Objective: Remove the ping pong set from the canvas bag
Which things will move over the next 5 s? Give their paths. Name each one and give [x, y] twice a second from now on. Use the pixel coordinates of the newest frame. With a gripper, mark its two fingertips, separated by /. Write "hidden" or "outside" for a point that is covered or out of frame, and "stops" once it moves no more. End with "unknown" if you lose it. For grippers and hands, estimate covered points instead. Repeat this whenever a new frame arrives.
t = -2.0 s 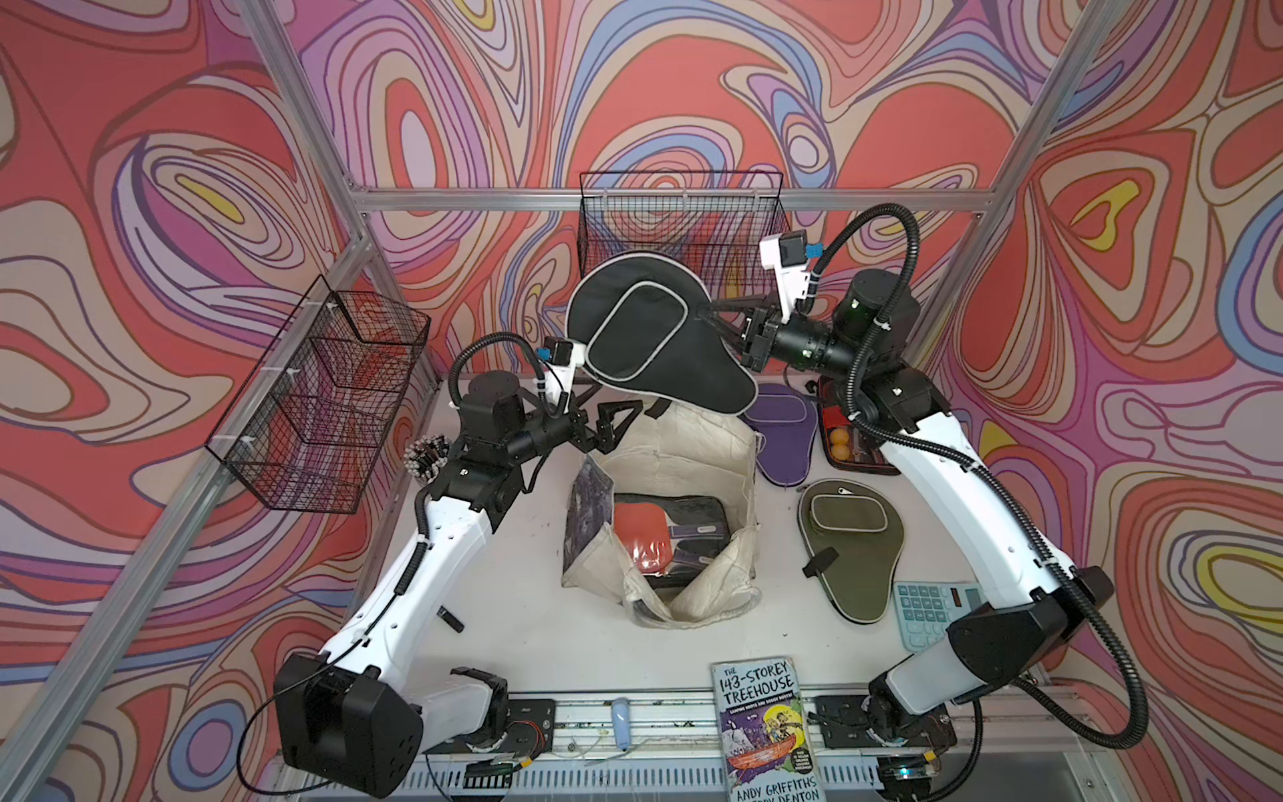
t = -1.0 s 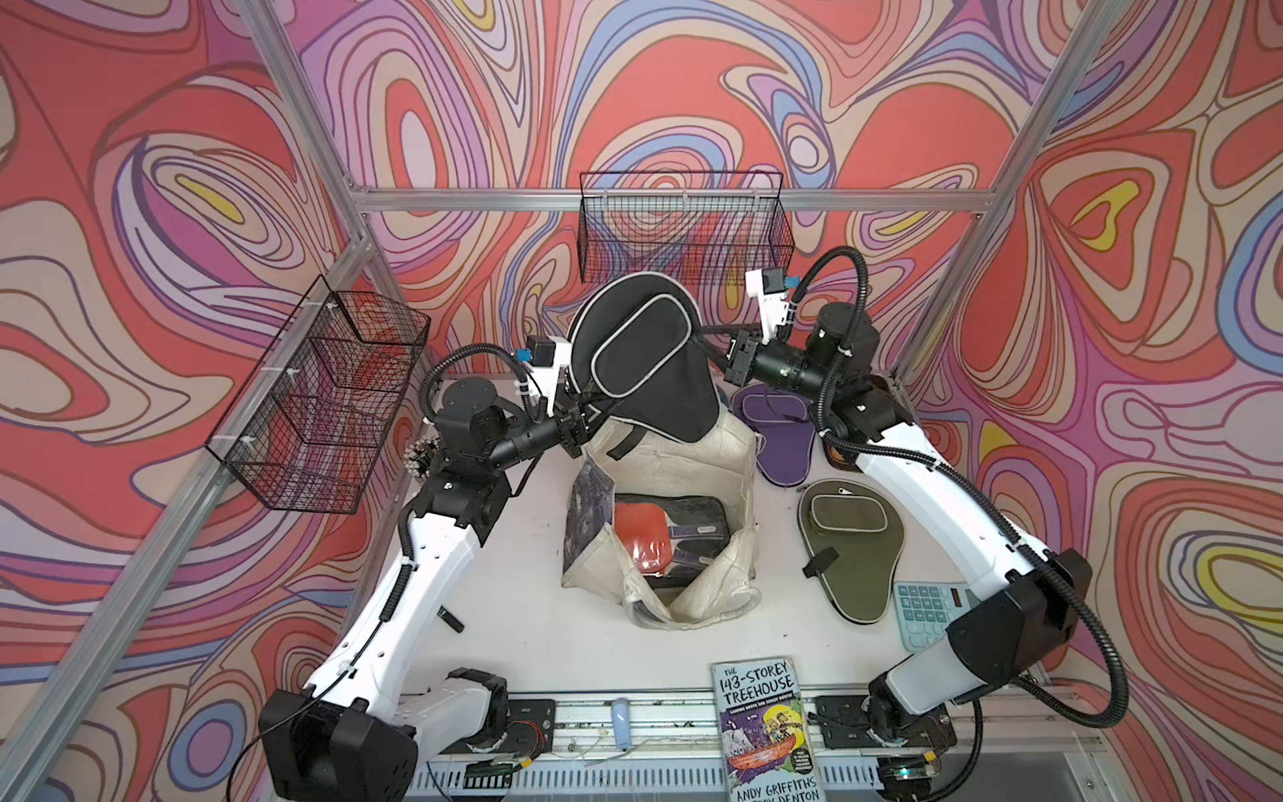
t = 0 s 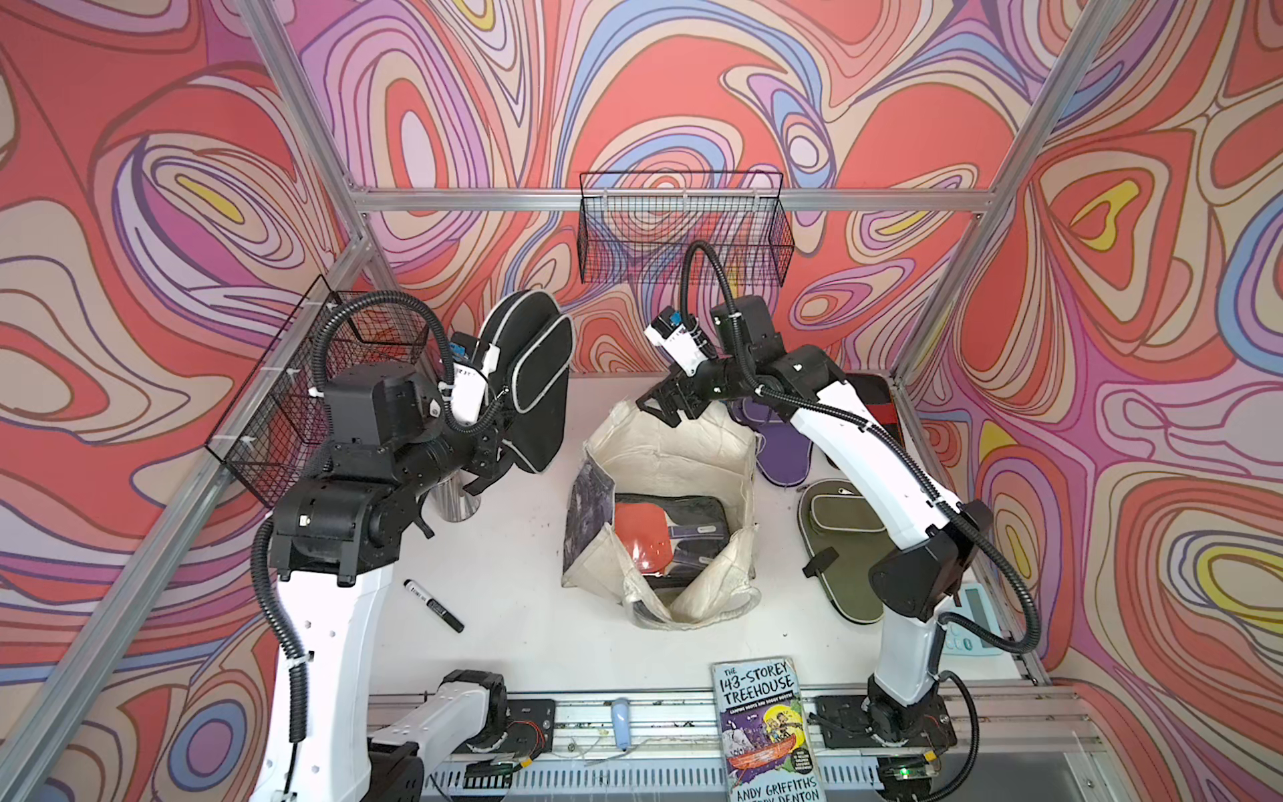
black paddle case with white piping: [525, 379] [551, 407] [565, 403] [574, 401] [582, 406] [595, 421] stops
cream canvas bag: [664, 515] [664, 515] [664, 513] [665, 516] [661, 536] [664, 559] stops
robot's left gripper: [500, 407]/[512, 411] [526, 425]/[536, 428] [543, 418]/[552, 421] [550, 415]/[559, 418] [560, 424]/[567, 426] [574, 436]/[581, 438] [586, 425]/[592, 426] stops
robot's right gripper: [640, 403]/[671, 371] [640, 416]/[667, 380] [655, 398]/[655, 397] [662, 410]/[662, 410] [647, 490]/[648, 490] [656, 560]/[656, 560] stops

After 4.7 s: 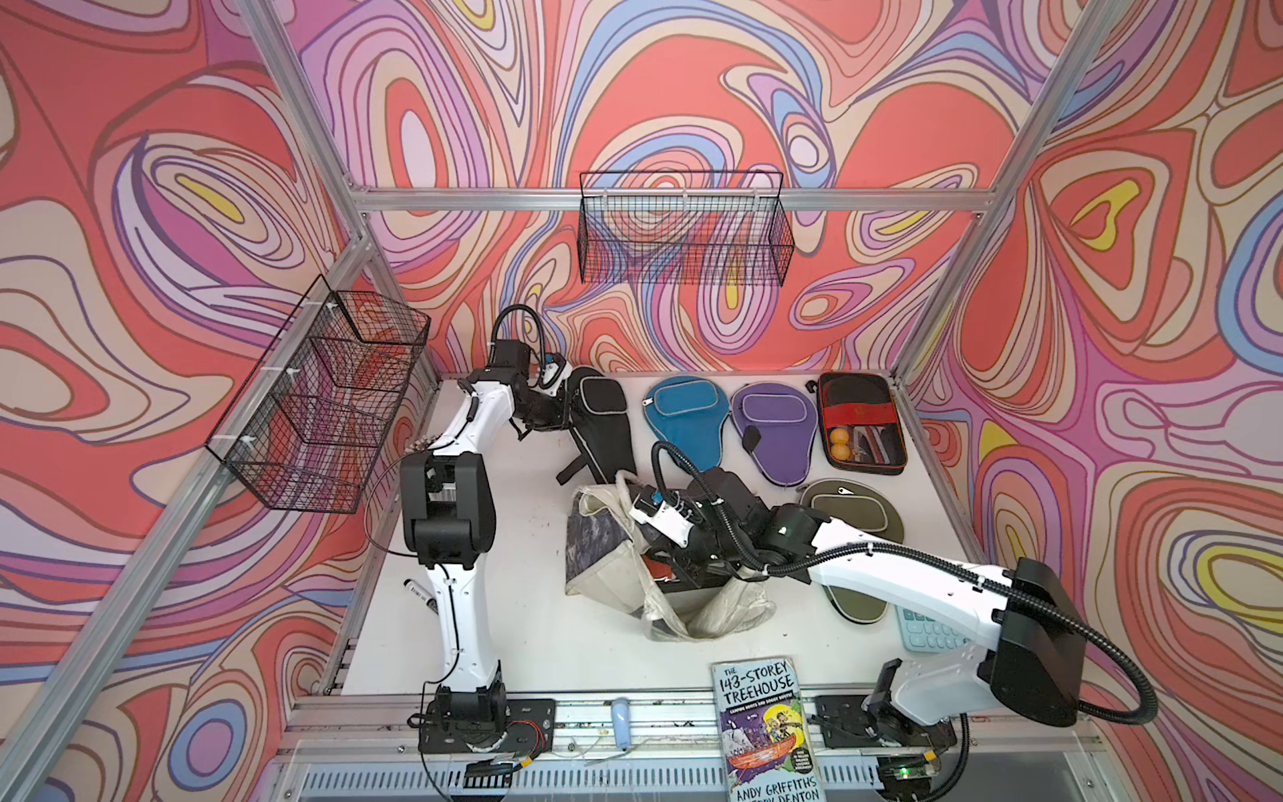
robot's left gripper: [577, 423]/[585, 422] [581, 419]/[588, 418] [583, 417]/[591, 416] [549, 432]/[571, 435] [534, 433]/[564, 440] [522, 383]/[565, 394] [528, 417]/[580, 438] [571, 445]/[618, 470] [603, 455]/[605, 456] stops
robot's right gripper: [648, 555]/[648, 555] [648, 556]/[648, 556] [647, 556]/[647, 555] [648, 555]/[648, 555] [650, 552]/[650, 552] [652, 506]/[652, 506] [660, 442]/[660, 442] [656, 441]/[656, 441] [663, 450]/[663, 450] [655, 494]/[686, 431] [641, 600]/[657, 538]

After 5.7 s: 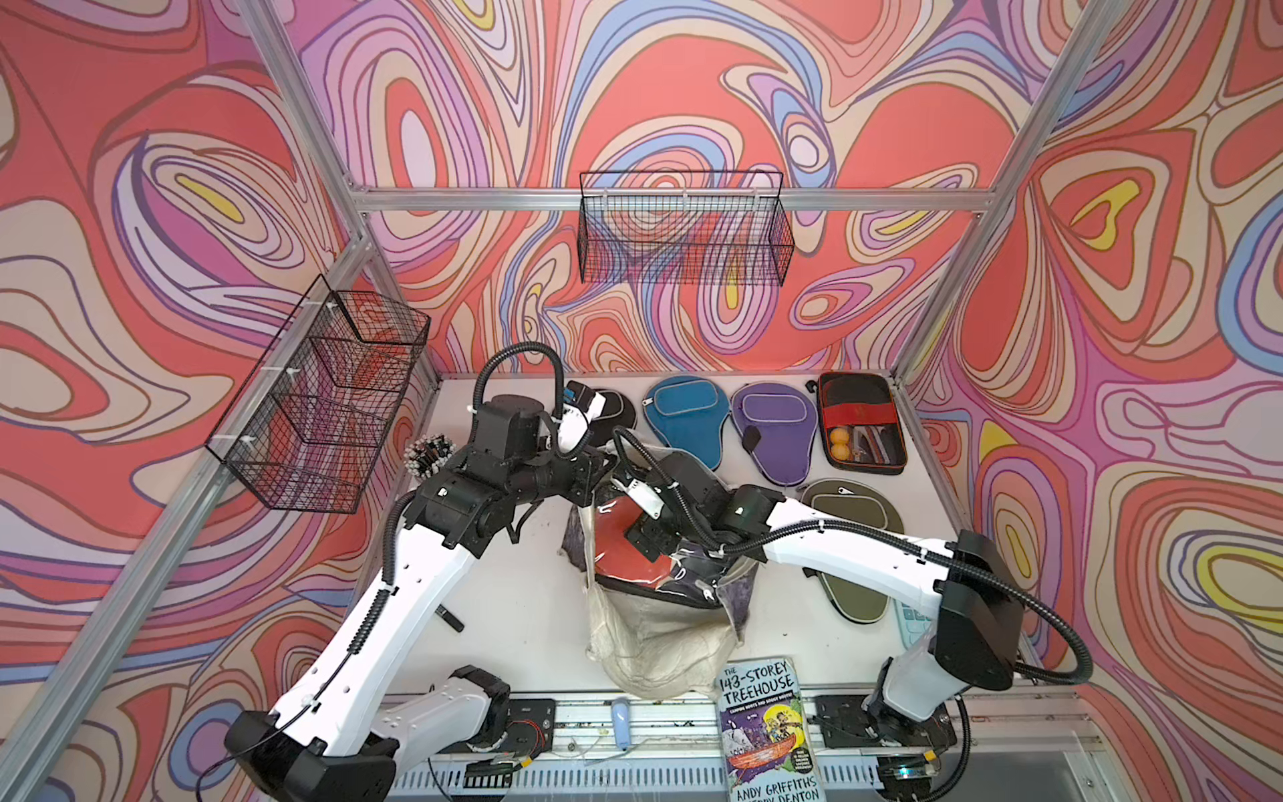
cream canvas bag: [660, 575] [660, 561] [660, 551] [660, 546] [660, 544] [660, 541] [661, 538] [659, 529] [658, 523] [666, 524] [672, 526]
robot's left gripper: [614, 459]/[616, 460] [616, 456]/[618, 457] [618, 456]/[621, 457] [621, 458]/[623, 459] [621, 457]/[623, 458] [622, 458]/[624, 459] [625, 461]/[627, 462] [630, 464]/[632, 465] [631, 466]/[632, 468] stops
robot's right gripper: [627, 533]/[658, 491] [629, 512]/[660, 474] [628, 515]/[656, 479] [625, 526]/[651, 493] [633, 512]/[641, 502] [647, 510]/[647, 510] [632, 517]/[658, 483] [619, 517]/[640, 485] [620, 514]/[628, 499] [645, 508]/[645, 508] [667, 493]/[685, 476]

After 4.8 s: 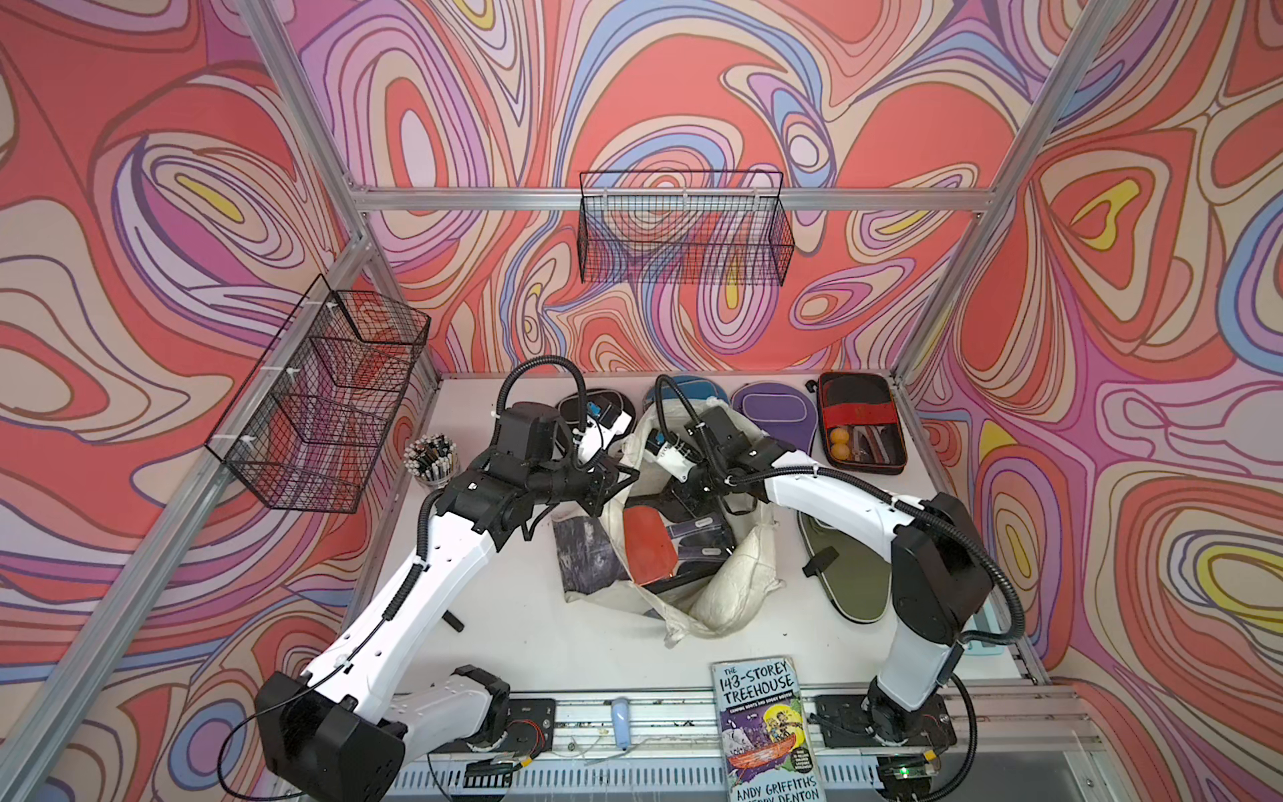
clear ping pong set with red paddles: [674, 541] [676, 541] [676, 541] [676, 541] [682, 535] [693, 521] [687, 504] [682, 504] [673, 526] [662, 528] [668, 515]
cream canvas bag: [672, 525] [674, 527] [674, 529] [680, 527] [686, 521] [692, 511] [697, 502] [696, 506] [680, 523] [664, 526] [662, 521]
robot's right gripper: [664, 497]/[664, 497] [683, 504]/[721, 486] [673, 513]/[713, 502] [696, 511]/[706, 508] [713, 496]/[714, 496] [721, 477]/[721, 477] [722, 442]/[723, 442] [721, 458]/[721, 458] [706, 476]/[707, 476] [682, 473]/[683, 473] [695, 450]/[695, 450]

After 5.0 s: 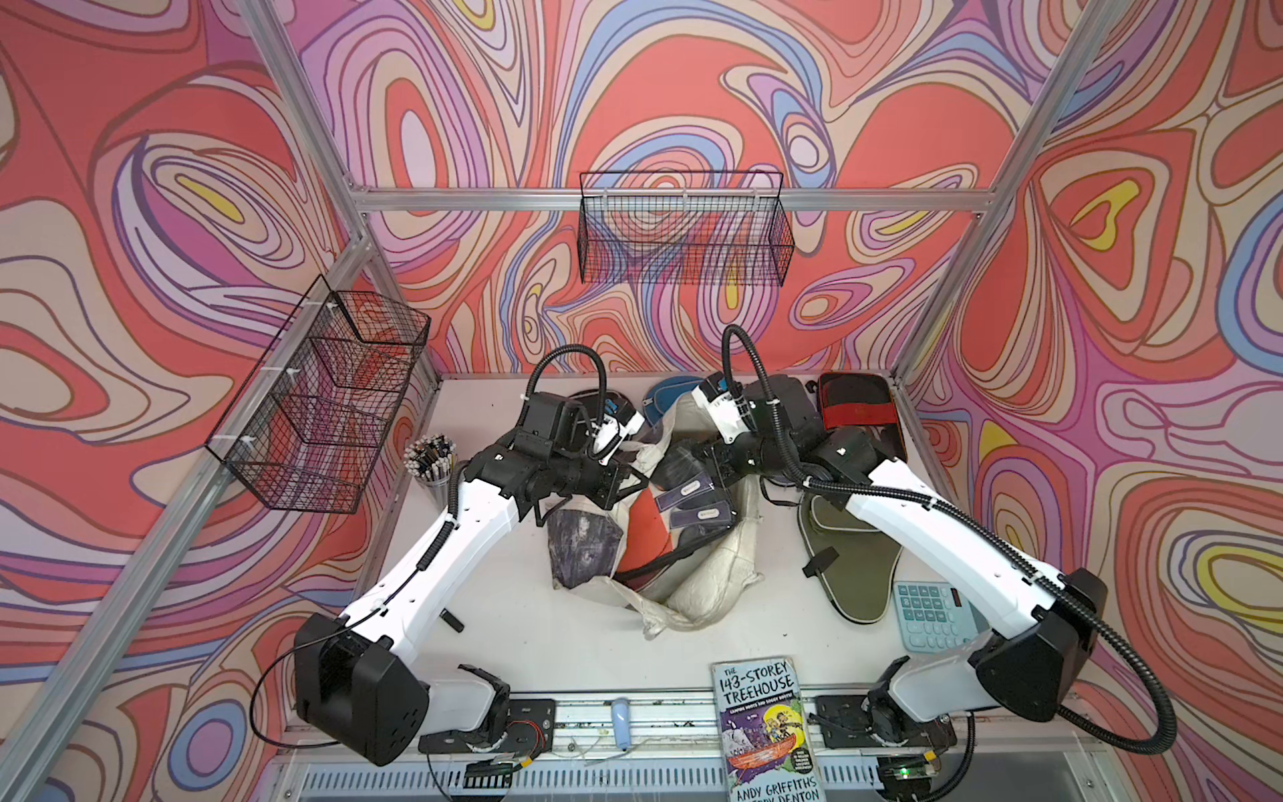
clear ping pong set with red paddles: [668, 515] [684, 465] [676, 444] [673, 427] [667, 407] [658, 393] [641, 395] [641, 418] [643, 436] [652, 409] [661, 382]
robot's left gripper: [645, 482]/[647, 483] [612, 460]/[621, 464] [578, 441]/[618, 461] [566, 435]/[606, 457] [582, 425]/[611, 451] [599, 447]/[602, 452] [569, 432]/[576, 438] [583, 449]/[589, 457] [584, 459]/[590, 468] [583, 462]/[587, 471] [547, 411]/[589, 461]
robot's right gripper: [695, 450]/[695, 450] [710, 410]/[710, 410] [704, 389]/[704, 388] [705, 364]/[705, 364] [713, 348]/[713, 348] [725, 328]/[725, 328] [707, 401]/[739, 352] [678, 425]/[693, 358] [662, 442]/[665, 393] [666, 444]/[666, 442] [674, 418]/[674, 415]

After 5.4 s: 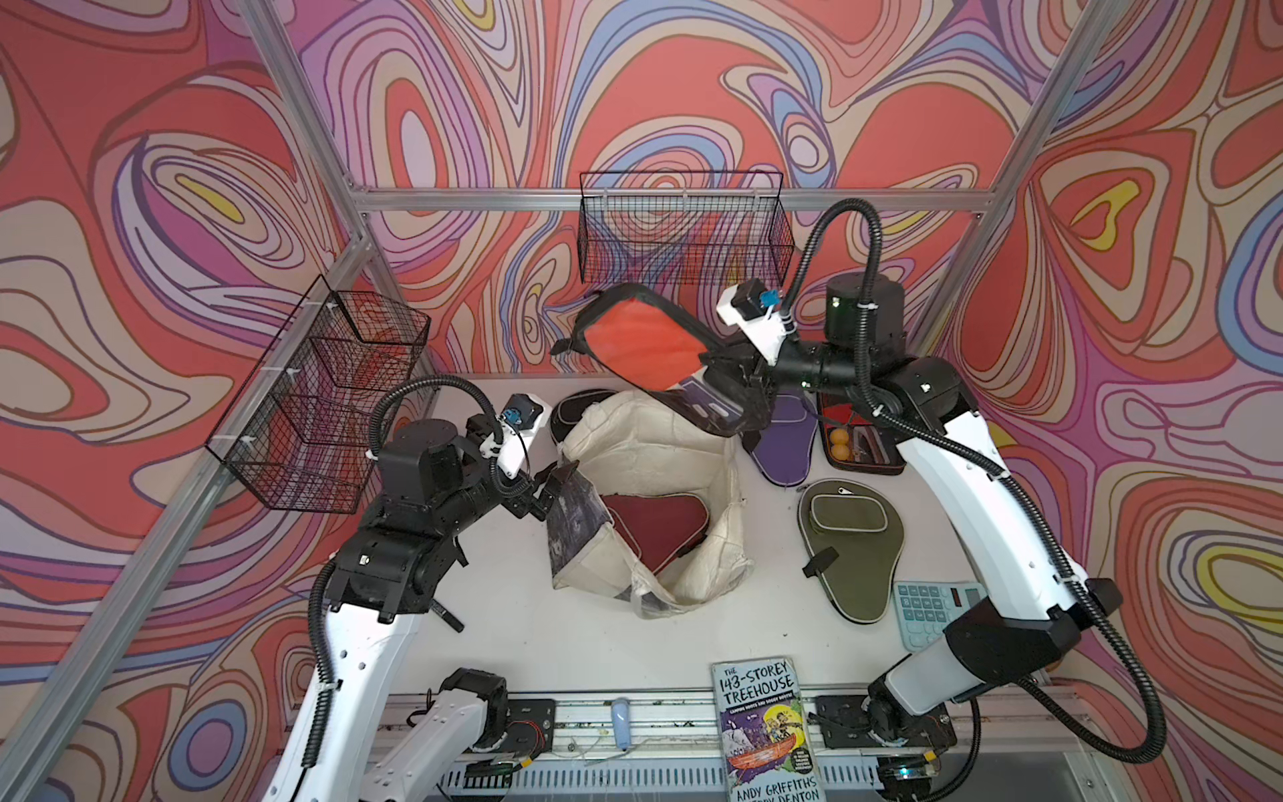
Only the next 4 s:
clear ping pong set with red paddles: [668, 361] [639, 339] [631, 356] [637, 356] [608, 350] [529, 366] [518, 411] [515, 417] [525, 433]
robot's left gripper: [524, 422]/[576, 463] [585, 396]/[621, 424] [595, 379]/[622, 407] [612, 388]/[615, 391] [587, 370]/[594, 374] [504, 396]/[514, 400] [497, 427]/[506, 429] [485, 432]/[494, 434] [505, 442]/[514, 444]
robot's right gripper: [700, 357]/[701, 355] [681, 343]/[681, 342] [674, 355]/[674, 354] [680, 356]/[680, 355] [673, 369]/[696, 337] [658, 404]/[682, 362] [614, 435]/[628, 390] [614, 425]/[627, 374] [608, 428]/[614, 378]

